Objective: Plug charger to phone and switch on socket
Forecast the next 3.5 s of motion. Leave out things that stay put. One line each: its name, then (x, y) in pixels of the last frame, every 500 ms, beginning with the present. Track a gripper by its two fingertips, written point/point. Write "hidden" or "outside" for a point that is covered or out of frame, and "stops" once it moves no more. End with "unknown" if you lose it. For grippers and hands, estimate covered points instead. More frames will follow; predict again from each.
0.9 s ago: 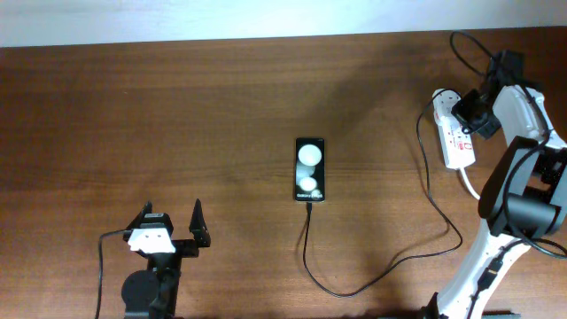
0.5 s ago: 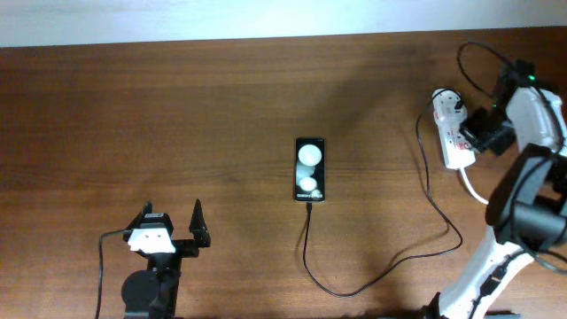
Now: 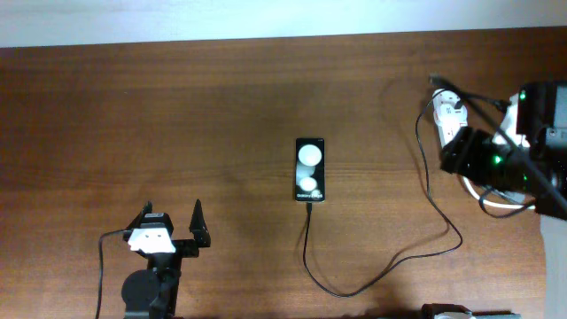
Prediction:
robot's right gripper: (445, 149)/(475, 163) (442, 161)/(495, 184) (440, 204)/(494, 212) (406, 188)/(454, 185) (399, 193)/(446, 188) stops

